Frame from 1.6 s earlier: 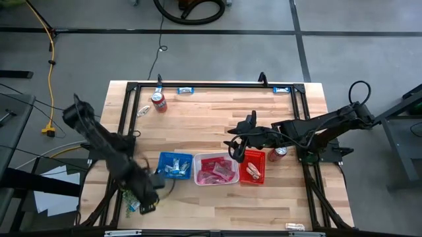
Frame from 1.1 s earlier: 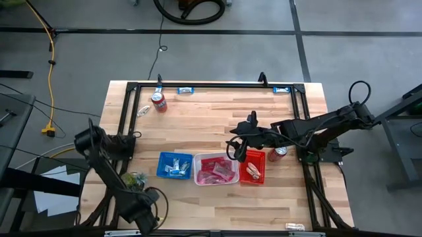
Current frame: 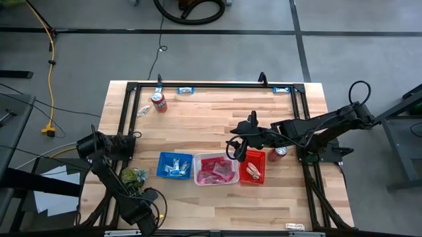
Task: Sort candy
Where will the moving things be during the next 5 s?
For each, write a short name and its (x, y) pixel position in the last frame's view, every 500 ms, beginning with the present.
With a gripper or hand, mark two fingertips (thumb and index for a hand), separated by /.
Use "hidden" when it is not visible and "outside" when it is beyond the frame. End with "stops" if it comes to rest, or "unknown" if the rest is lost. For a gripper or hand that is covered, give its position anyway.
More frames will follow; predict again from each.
potted succulent plant: (134, 184) (138, 188) (139, 190) stops
robot's left gripper: (136, 202)/(141, 210) (147, 216)/(147, 216) (161, 188)/(161, 188) (169, 168)/(169, 168) (166, 166)/(166, 166) (171, 167)/(171, 167) (173, 159)/(171, 166) (171, 157)/(169, 169) (180, 123)/(179, 136) (190, 89)/(195, 96) (185, 85)/(190, 92)
robot's right gripper: (226, 142)/(230, 132) (226, 144)/(230, 135) (226, 147)/(229, 137) (230, 143)/(233, 134) (236, 139)/(239, 130) (238, 139)/(241, 131) (238, 139)/(241, 130) (238, 140)/(241, 131) (235, 120)/(241, 114) (233, 109)/(239, 104) (235, 100)/(242, 94)

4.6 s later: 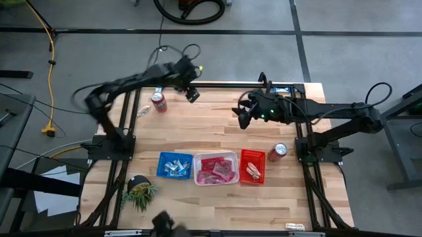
blue wrapped candy: (185, 90) (185, 90) (193, 92) (201, 94) (195, 117) (180, 155) (175, 165) stops
robot's left gripper: (188, 86)/(194, 93) (184, 85)/(190, 92) (186, 91)/(189, 96) (203, 97)/(203, 98) (203, 123)/(203, 124) (184, 156)/(184, 156) (172, 170)/(172, 171) (174, 167)/(172, 174) (176, 147)/(177, 158) (176, 142)/(177, 152) (167, 116)/(172, 124)
robot's right gripper: (232, 108)/(238, 103) (236, 99)/(242, 93) (236, 97)/(243, 92) (236, 96)/(243, 92) (238, 103)/(244, 99) (245, 132)/(249, 125) (248, 143)/(252, 134) (248, 138)/(253, 130) (248, 151)/(252, 143) (243, 161)/(246, 153) (241, 157)/(244, 150)

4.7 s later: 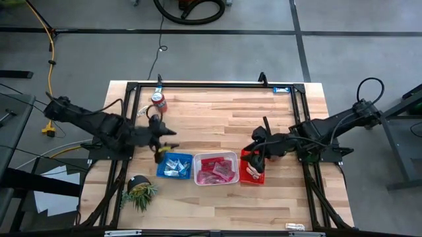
red soda can: (159, 102) (159, 102) (159, 102) (159, 102) (159, 102) (160, 102) (166, 102) (174, 102) stops
robot's left gripper: (177, 134)/(179, 144) (146, 106)/(154, 114) (138, 113)/(145, 119) (141, 108)/(150, 111) (144, 102)/(145, 102) (149, 97)/(149, 97) (158, 97)/(158, 97) (156, 96)/(156, 96) (143, 106)/(143, 106) (145, 103)/(148, 107) (143, 106)/(149, 111)
robot's right gripper: (241, 158)/(244, 150) (242, 157)/(245, 149) (241, 153)/(244, 145) (239, 149)/(243, 142) stops

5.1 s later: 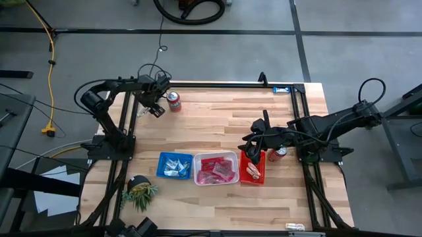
white wrapped candy: (143, 111) hidden hidden hidden (227, 150) (246, 159) stops
robot's left gripper: (144, 105)/(150, 111) (144, 110)/(145, 110) (151, 98)/(151, 98) (181, 115)/(181, 115) (229, 150)/(229, 150) (249, 160)/(249, 160) (248, 159)/(248, 163) (213, 115)/(216, 125) (158, 76)/(166, 78) (158, 92)/(165, 92) (150, 95)/(158, 94)
robot's right gripper: (238, 147)/(242, 140) (238, 147)/(243, 140) (237, 144)/(242, 137) (235, 142)/(240, 134) (244, 135)/(247, 128) (244, 130)/(248, 122) (244, 129)/(248, 121) (245, 126)/(249, 118) (249, 104)/(256, 101) (250, 86)/(257, 82) (249, 85)/(255, 79)

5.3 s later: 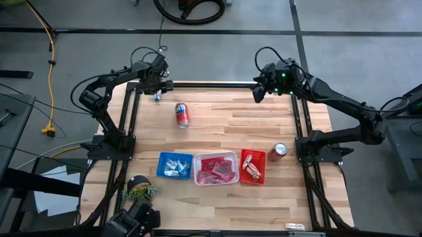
red soda can: (182, 115) (189, 117) (195, 115) (201, 115) stops
blue wrapped candy: (158, 93) (157, 94) hidden (185, 122) (176, 158) (174, 165) (173, 165) (172, 160) stops
hand on the right: outside outside outside outside outside outside outside outside outside (276, 230)/(285, 226) (282, 217)/(291, 218)
robot's left gripper: (154, 94)/(161, 93) (152, 96)/(159, 96) (160, 94)/(161, 94) (181, 125)/(181, 125) (168, 159)/(168, 159) (168, 160)/(168, 160) (169, 158)/(168, 166) (182, 128)/(184, 140) (190, 83)/(196, 90) (177, 49)/(185, 54) (173, 48)/(180, 52)
robot's right gripper: (247, 85)/(253, 80) (246, 82)/(252, 76) (246, 81)/(252, 75) (245, 86)/(250, 79) (239, 96)/(243, 91) (236, 110)/(238, 105) (239, 110)/(242, 105) (250, 109)/(256, 107) (264, 92)/(271, 94) (269, 84)/(276, 89) (279, 88)/(285, 94)

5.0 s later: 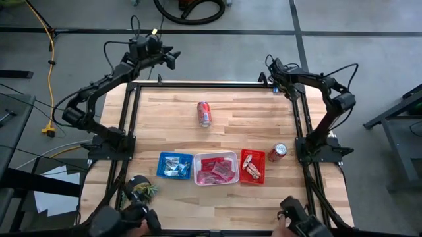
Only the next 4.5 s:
blue wrapped candy: (282, 90) (282, 90) (280, 90) (272, 93) hidden hidden (268, 97) (262, 94) (253, 89) (232, 116)
hand on the right: (282, 217)/(291, 218) (280, 212)/(289, 215) (276, 218)/(286, 216) (272, 226)/(281, 223) outside outside outside outside outside outside
robot's left gripper: (173, 48)/(180, 52) (173, 48)/(180, 52) (173, 51)/(180, 55) (175, 52)/(181, 56) (175, 52)/(181, 56) (176, 52)/(182, 57) (176, 52)/(182, 57) (177, 53)/(182, 57) (207, 77)/(208, 82) (211, 114)/(209, 121)
robot's right gripper: (279, 88)/(285, 94) (281, 90)/(286, 95) (280, 91)/(285, 96) (275, 94)/(275, 94) (259, 100)/(259, 100) (264, 94)/(266, 95) (263, 96)/(270, 100) (266, 101)/(266, 101) (256, 91)/(256, 91) (237, 121)/(237, 121)

